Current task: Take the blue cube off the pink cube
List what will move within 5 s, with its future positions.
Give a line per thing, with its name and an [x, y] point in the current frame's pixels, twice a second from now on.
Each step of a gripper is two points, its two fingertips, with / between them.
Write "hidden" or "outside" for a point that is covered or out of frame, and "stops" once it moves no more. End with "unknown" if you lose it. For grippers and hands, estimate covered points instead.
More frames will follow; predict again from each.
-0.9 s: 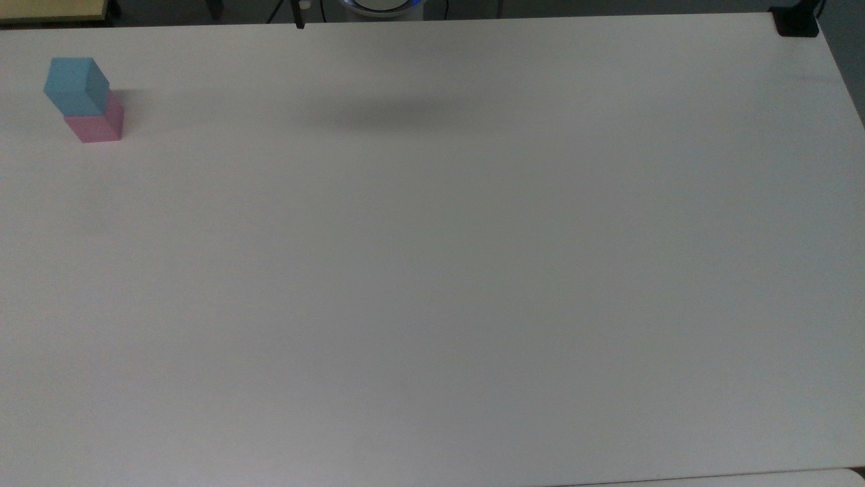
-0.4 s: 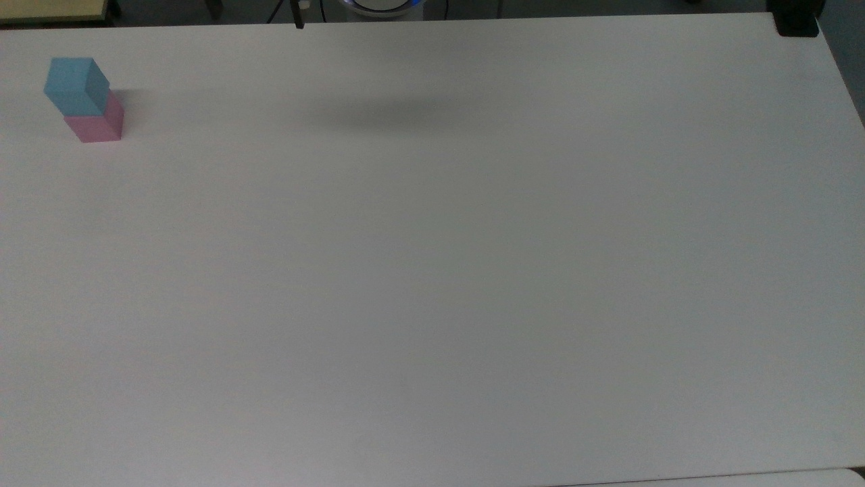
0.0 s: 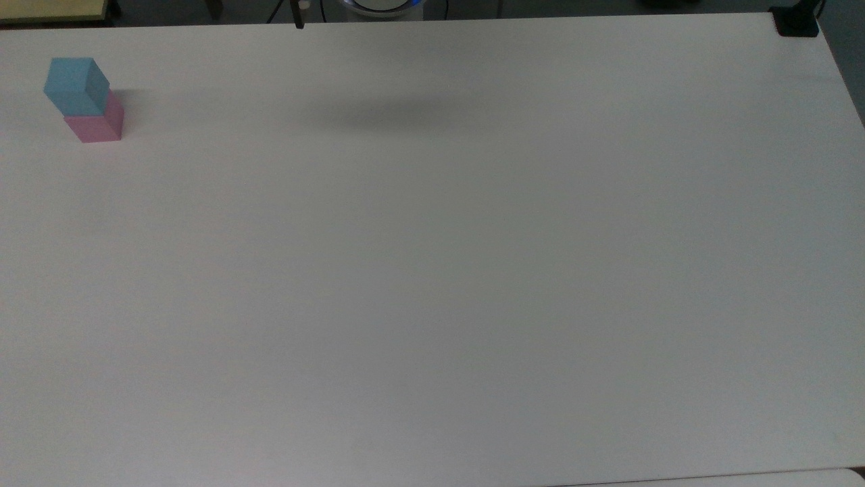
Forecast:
blue cube: [77, 87] [77, 87] [77, 87] [77, 87] [77, 87] [77, 87] [78, 87] [89, 81] [167, 109] [224, 169] [239, 195]
black robot gripper: [216, 19]/[300, 28] [199, 14]/[283, 25] outside [47, 21]/[121, 22] [25, 45]/[95, 51] [30, 70]/[100, 75] [45, 84]/[102, 91] [66, 81]/[114, 90] [143, 105]/[193, 116] [201, 166]/[247, 177] [216, 192]/[260, 203]

